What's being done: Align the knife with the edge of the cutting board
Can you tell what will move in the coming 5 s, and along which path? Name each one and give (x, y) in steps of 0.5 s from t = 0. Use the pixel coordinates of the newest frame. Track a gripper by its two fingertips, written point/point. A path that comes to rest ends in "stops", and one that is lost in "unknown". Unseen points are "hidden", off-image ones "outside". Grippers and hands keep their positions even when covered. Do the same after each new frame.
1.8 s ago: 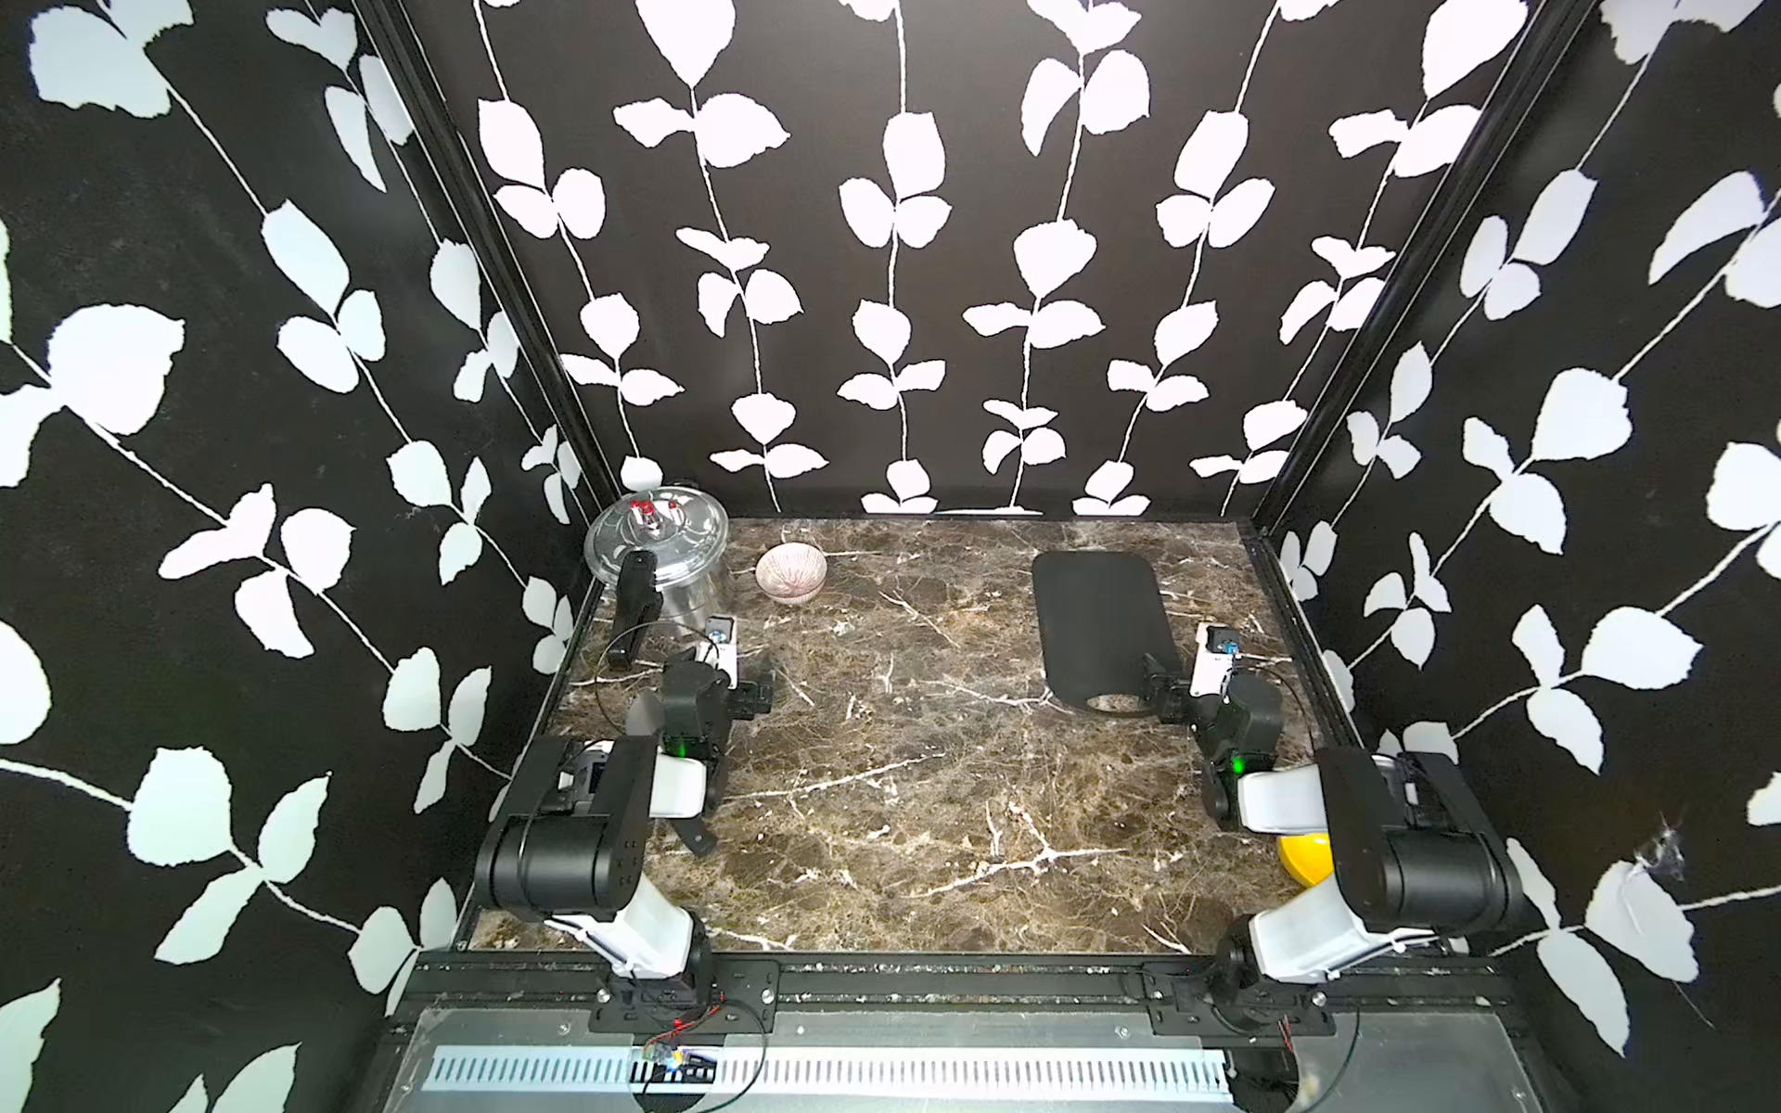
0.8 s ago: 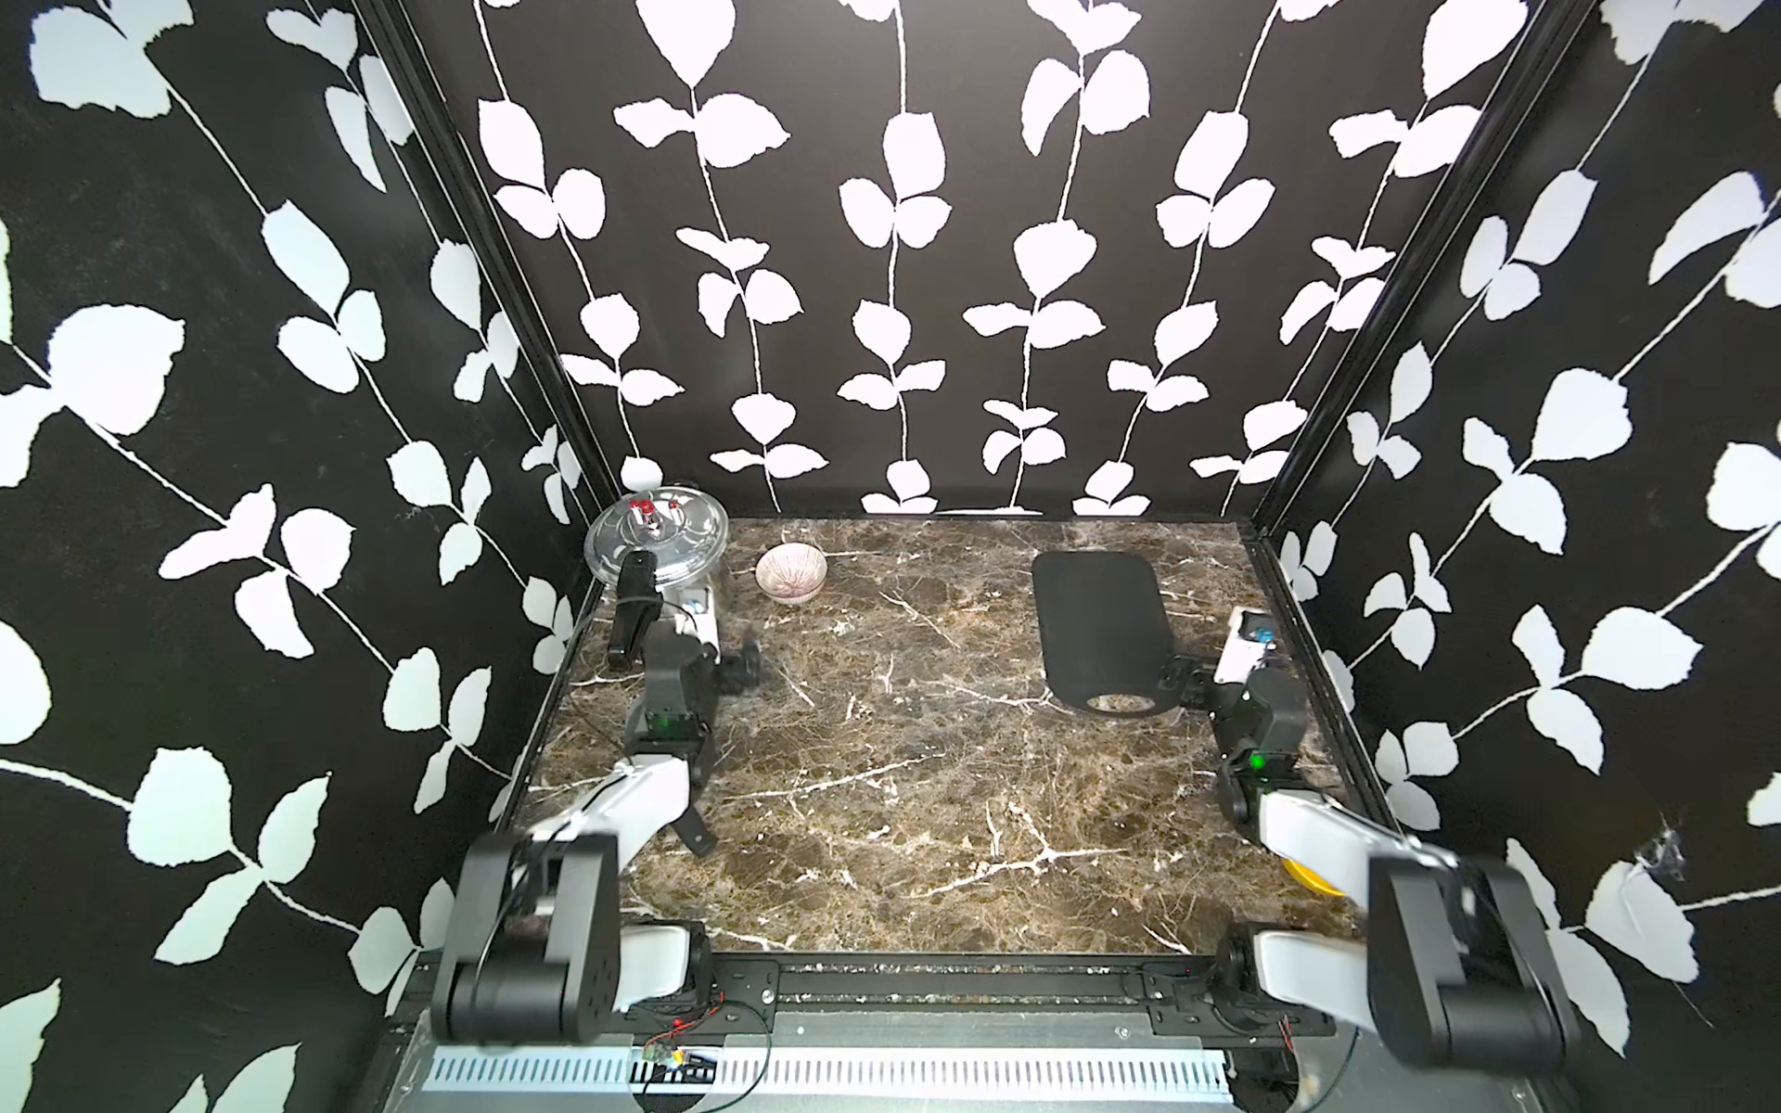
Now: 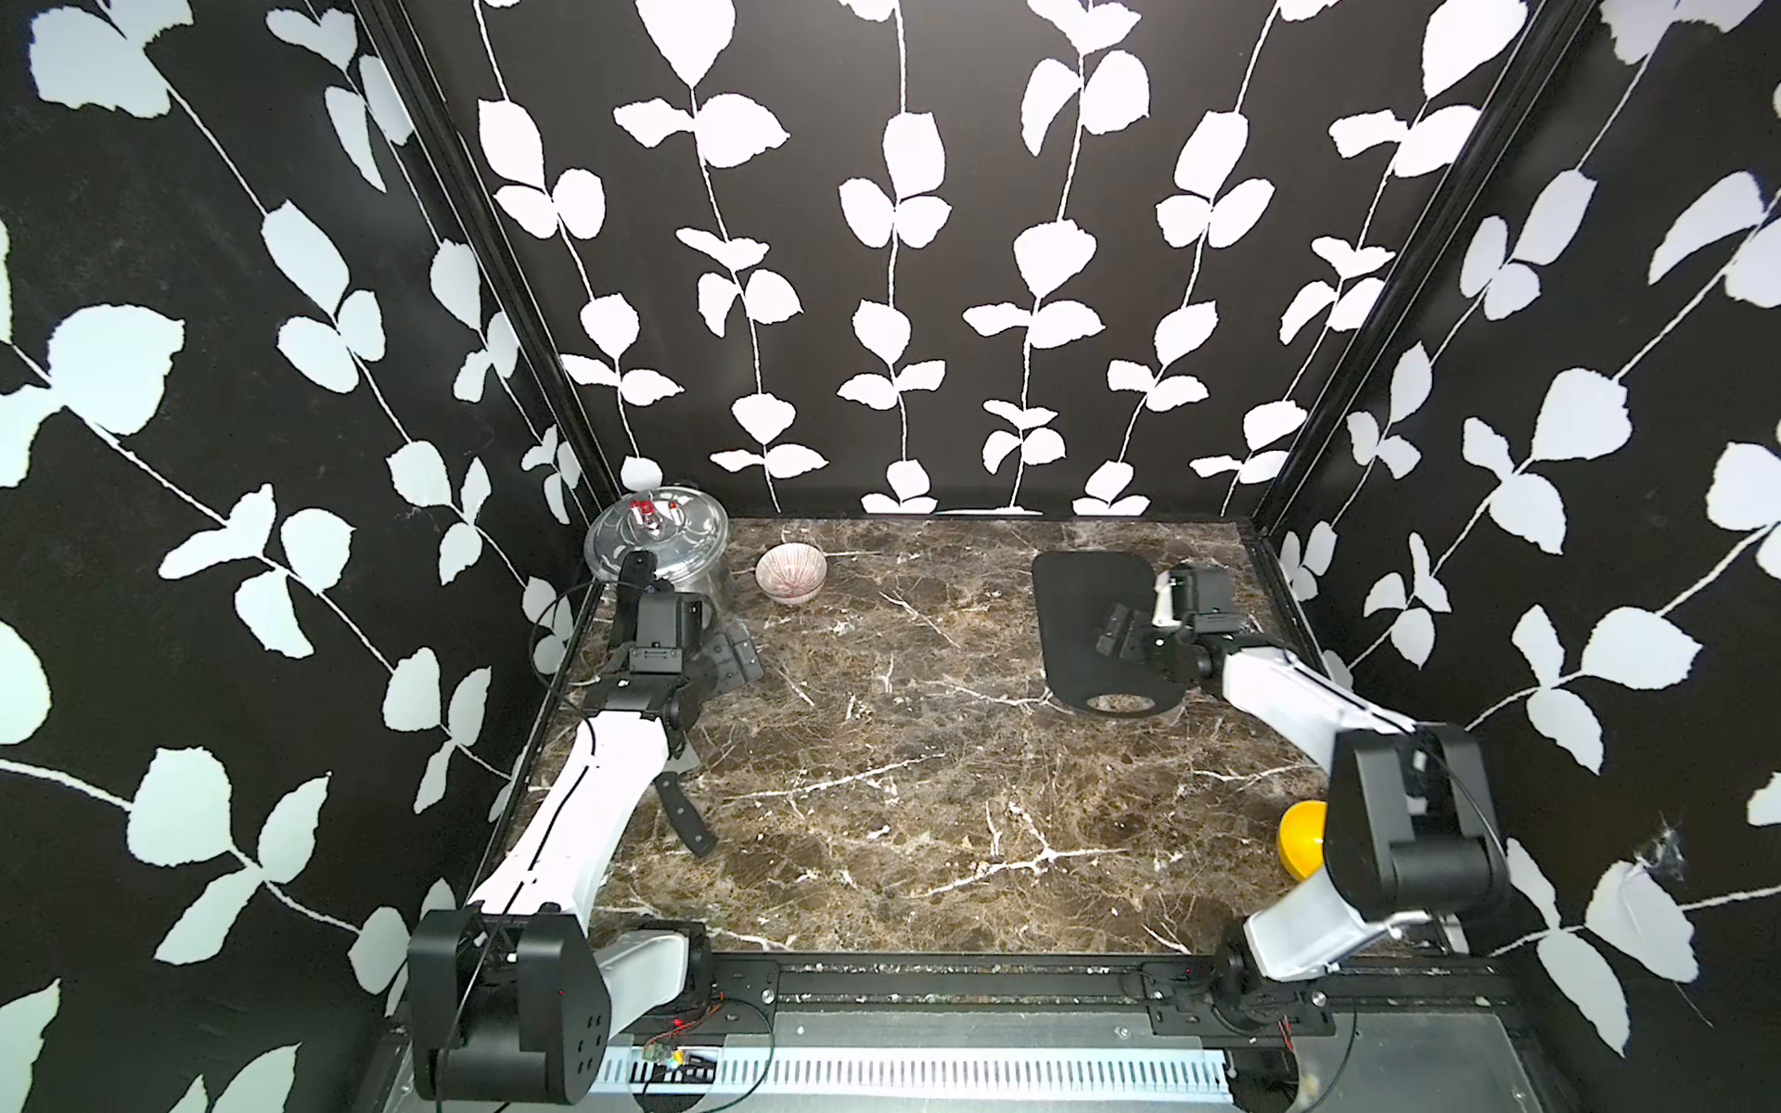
black cutting board: (1105, 629) (1105, 631) (1087, 651) (1046, 684) (1021, 701) (1021, 701) (1024, 704) (1016, 722) (1003, 741) (981, 740) (960, 729)
robot's left gripper: (682, 677)/(746, 647) (694, 684)/(758, 657) (718, 678)/(784, 658) (719, 686)/(786, 667) (741, 693)/(808, 676) (819, 727)/(886, 720) (856, 747)/(923, 745) (893, 765)/(958, 769) (895, 774)/(960, 770) (865, 750)/(927, 743) (848, 716)/(909, 714)
robot's right gripper: (1098, 633)/(1153, 658) (1043, 677)/(1099, 693) (1008, 707)/(1066, 716) (891, 751)/(950, 745) (928, 651)/(987, 656) (1019, 603)/(1073, 618) (1042, 623)/(1097, 637) (1055, 662)/(1109, 679) (1047, 697)/(1104, 711) (1033, 721)/(1091, 736) (1015, 727)/(1072, 744)

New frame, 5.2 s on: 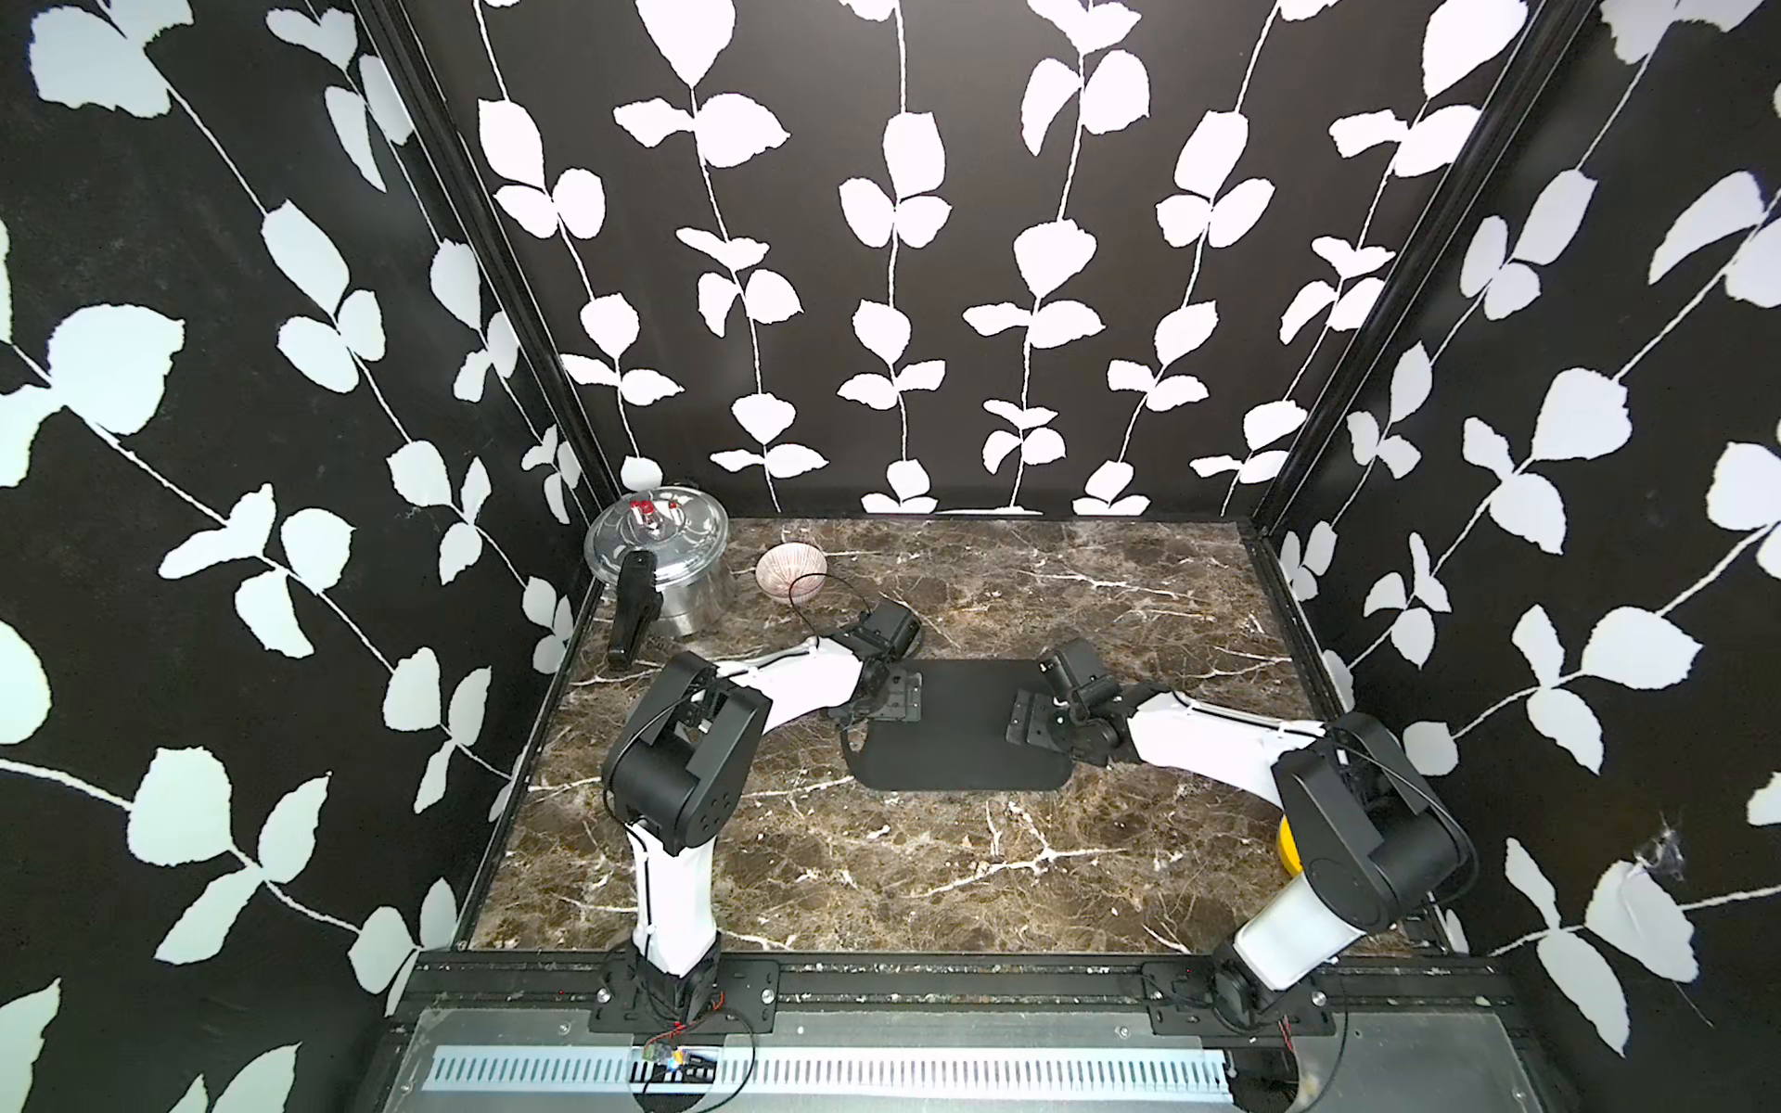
black-handled knife: hidden hidden (665, 771) (665, 771) (667, 770) (686, 769) (727, 771) (743, 774) stops
robot's left gripper: (847, 708)/(908, 707) (841, 702)/(903, 703) (731, 682)/(801, 668) (633, 822)/(695, 776) (669, 819)/(700, 793) (680, 811)/(695, 800) (746, 812)/(762, 802) (732, 805)/(766, 789) (740, 799)/(762, 788) (738, 798)/(756, 789) (748, 781)/(768, 773)
robot's right gripper: (1012, 727)/(1070, 744) (1012, 725)/(1075, 741) (1008, 697)/(1073, 703) (967, 716)/(1030, 711) (968, 717)/(1032, 712) (967, 714)/(1032, 709) (965, 715)/(1029, 709) (964, 715)/(1029, 710) (966, 717)/(1030, 711) (966, 718)/(1030, 712) (977, 728)/(1041, 725)

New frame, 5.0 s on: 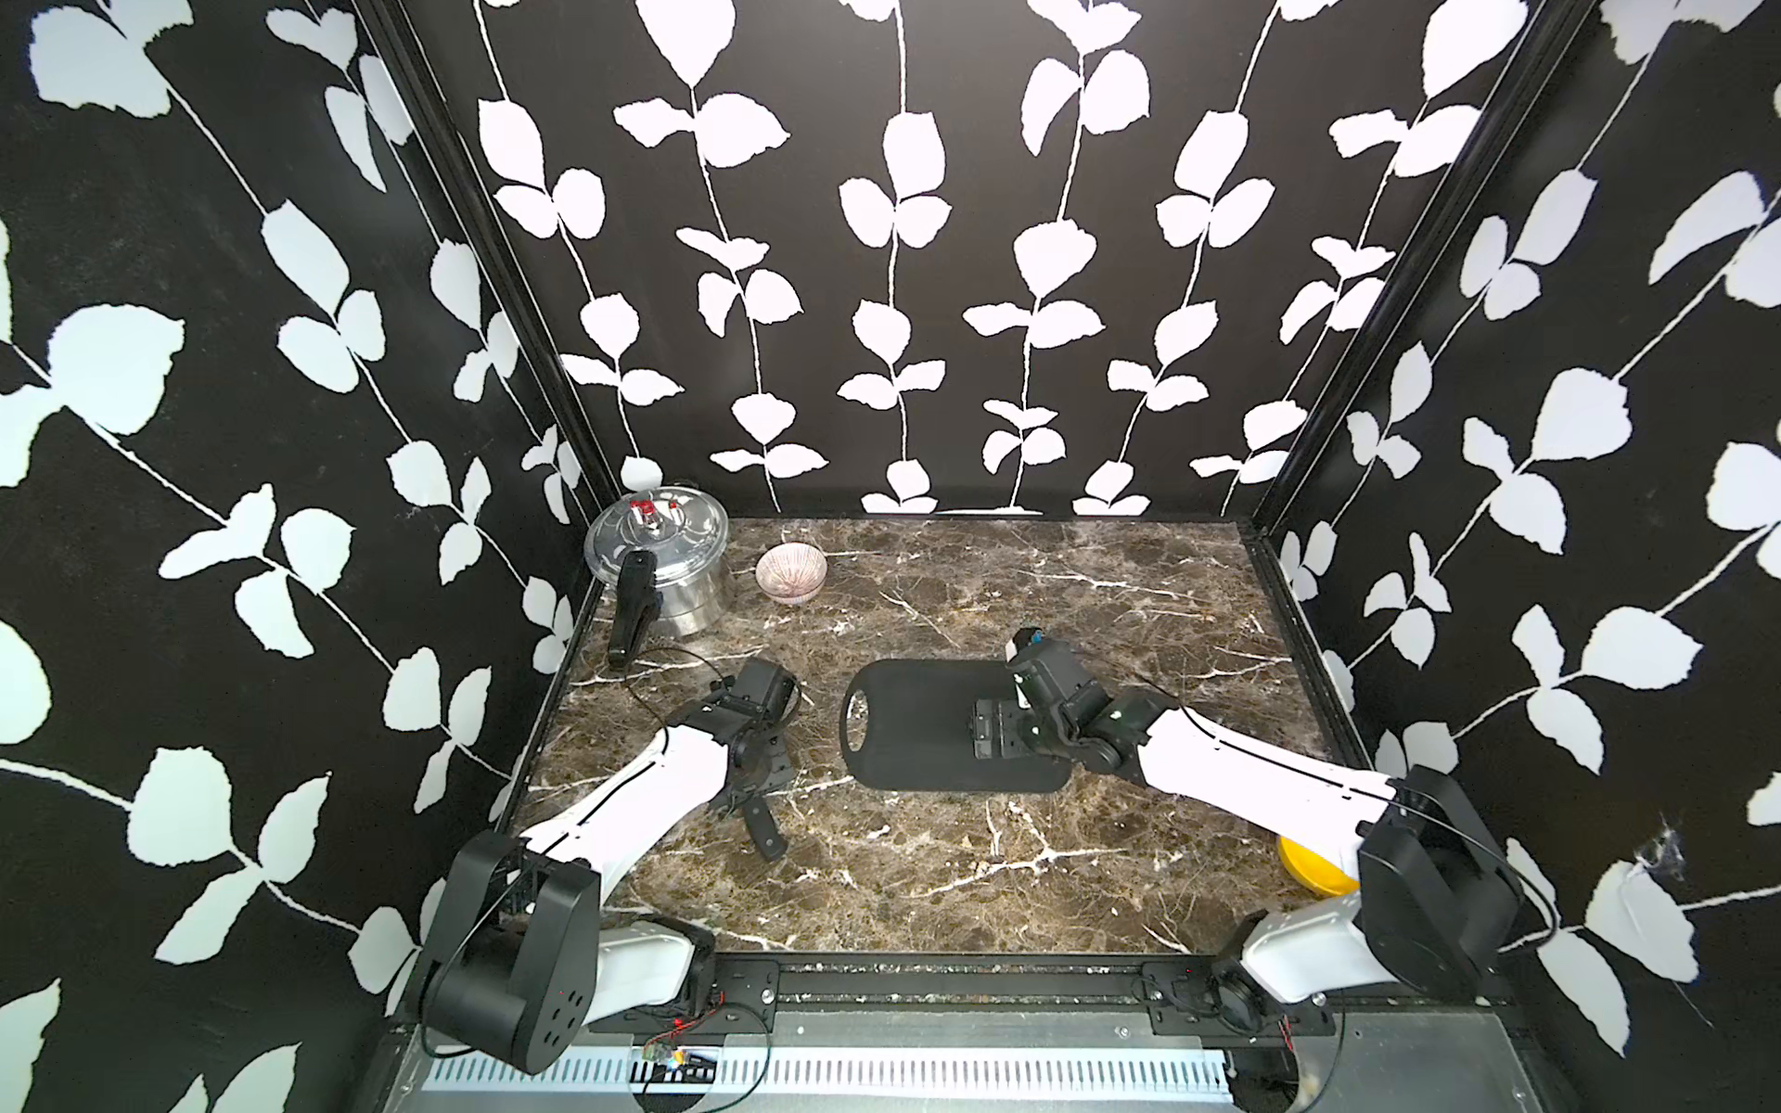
black-handled knife: (740, 776) (740, 776) (744, 776) (751, 772) (767, 766) (783, 772) (796, 776) (804, 774) (807, 774) (809, 762) (834, 747)
robot's left gripper: (748, 783)/(767, 775) (733, 799)/(763, 789) (741, 799)/(761, 792) (743, 798)/(756, 794) (761, 783)/(774, 779) (785, 774)/(799, 770) (789, 797)/(810, 793) (792, 788)/(818, 787) (800, 788)/(816, 787) (797, 790)/(811, 789) (825, 759)/(840, 758)
robot's right gripper: (975, 727)/(1040, 723) (979, 730)/(1044, 728) (978, 731)/(1042, 728) (978, 731)/(1042, 729) (979, 731)/(1043, 729) (988, 730)/(1053, 730) (989, 728)/(1054, 728) (992, 730)/(1058, 730) (993, 730)/(1059, 730) (993, 730)/(1059, 730) (1011, 734)/(1077, 739)

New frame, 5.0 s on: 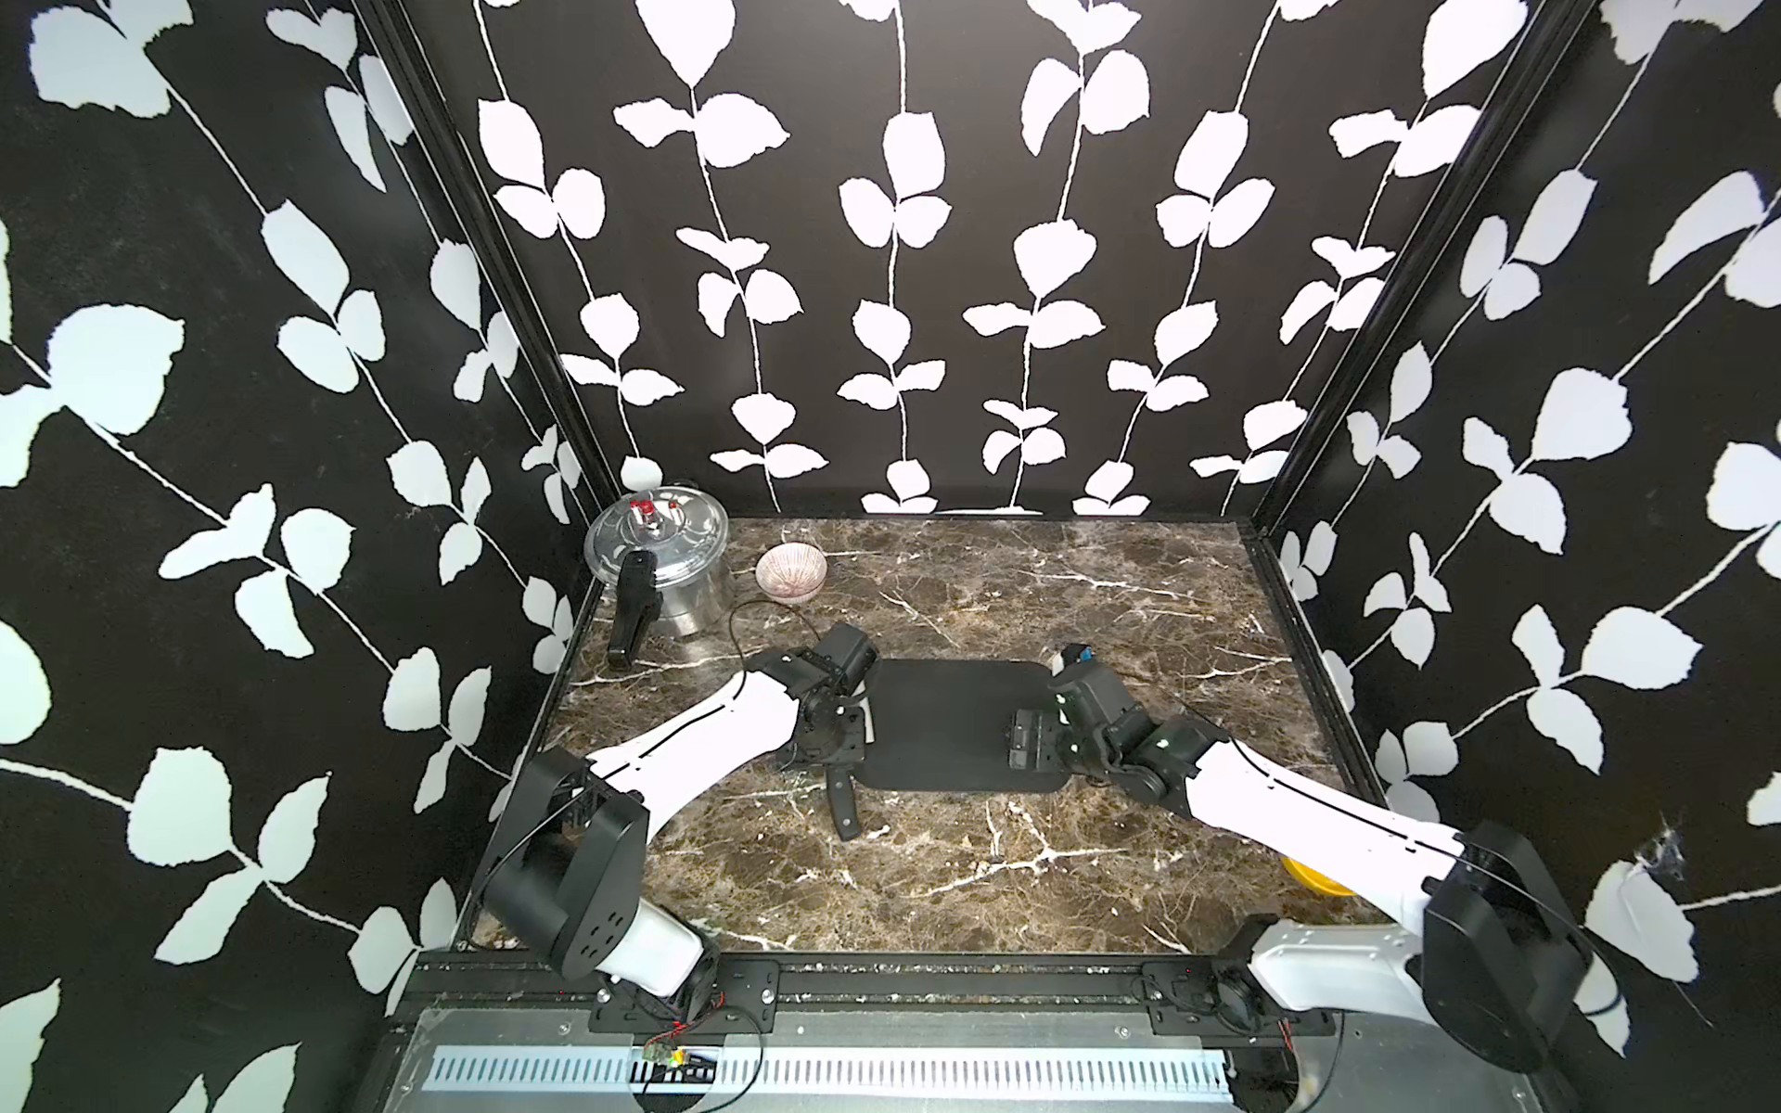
black-handled knife: (838, 746) (943, 746) (1019, 743) (1026, 753) (1030, 757) stops
robot's left gripper: (829, 757)/(844, 756) (932, 755)/(948, 757) (1009, 755)/(1025, 756) (1017, 766)/(1033, 768) (1020, 770)/(1037, 773) (1022, 774)/(1038, 776) stops
robot's right gripper: (1014, 733)/(1079, 739) (1060, 745)/(1123, 762) (1091, 750)/(1151, 775) (1094, 750)/(1154, 777) (1098, 754)/(1157, 780) stops

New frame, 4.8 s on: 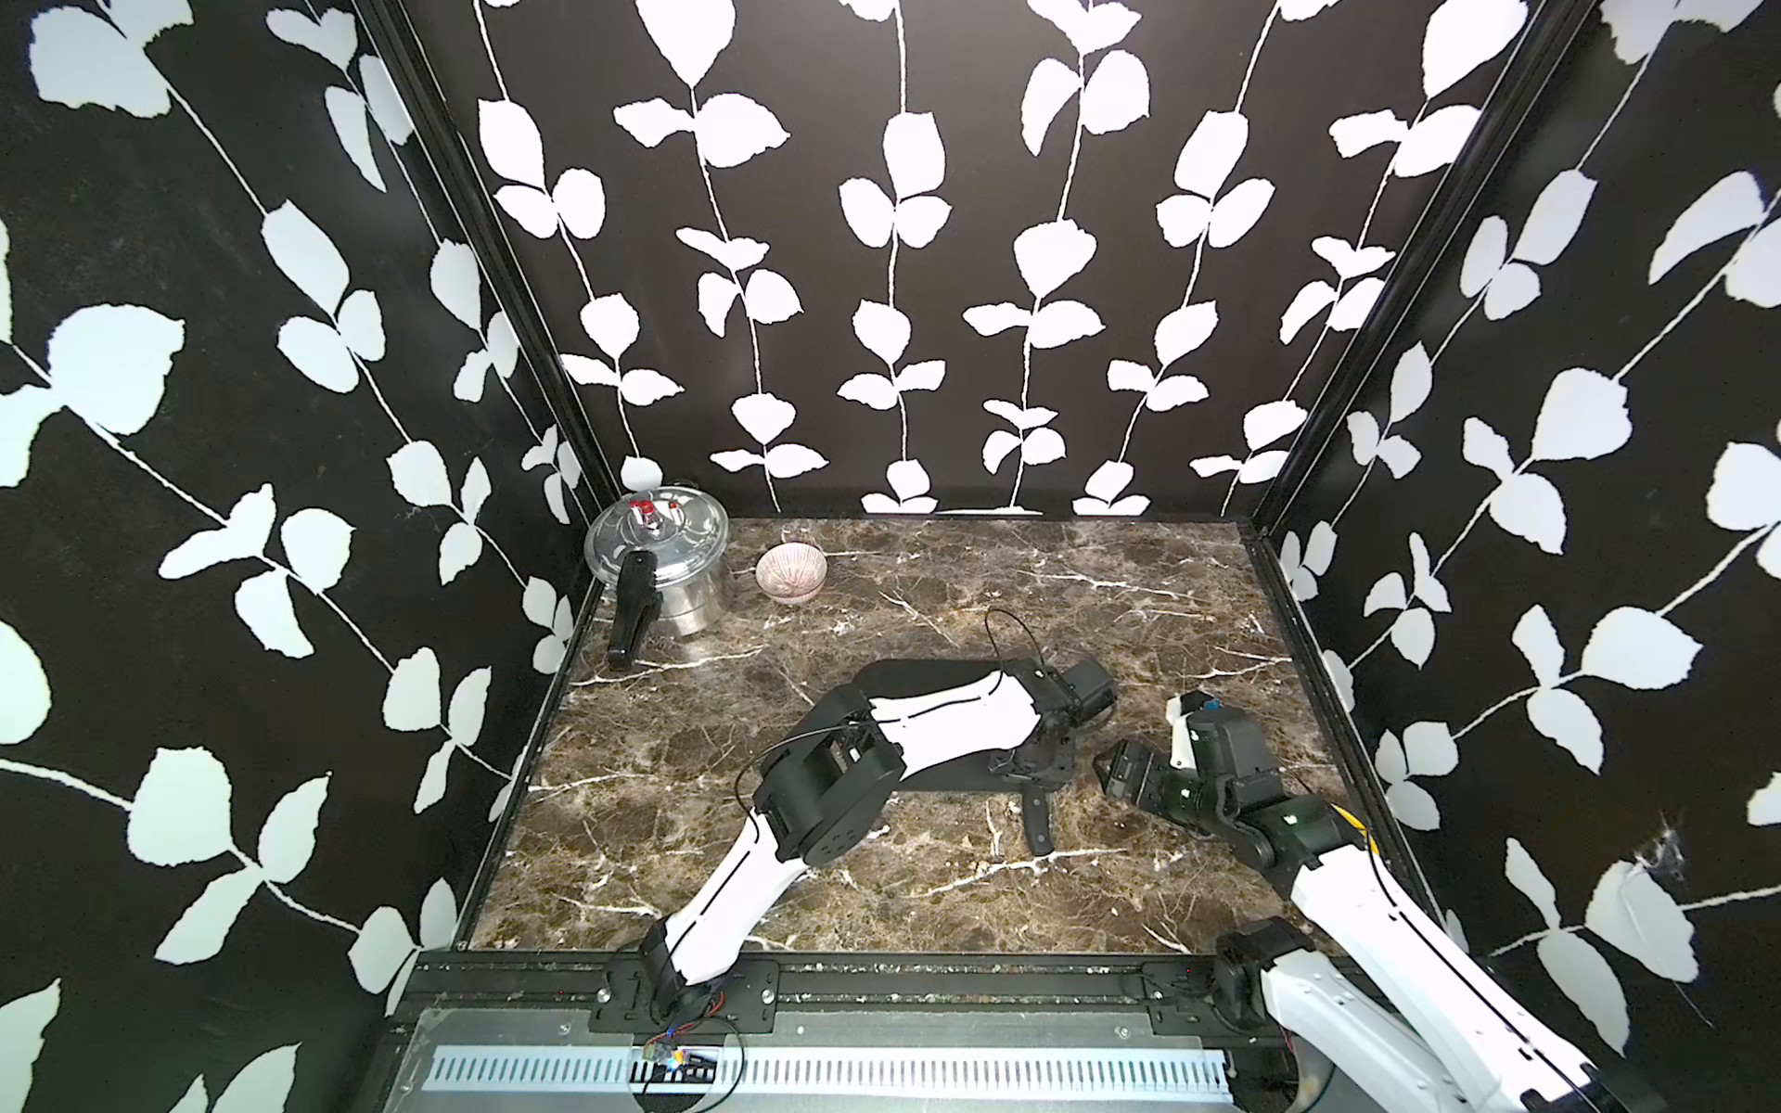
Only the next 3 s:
robot's left gripper: (1025, 773)/(1043, 775) (1011, 769)/(1058, 775) (939, 681)/(1008, 677) (715, 665)/(788, 654) (666, 673)/(735, 665) (687, 657)/(754, 659) (689, 659)/(753, 661)
robot's right gripper: (1102, 766)/(1162, 792) (1103, 769)/(1163, 795) (1115, 750)/(1177, 777) (1170, 679)/(1243, 702) (1184, 671)/(1255, 690) (1159, 656)/(1228, 666) (1154, 654)/(1223, 662)

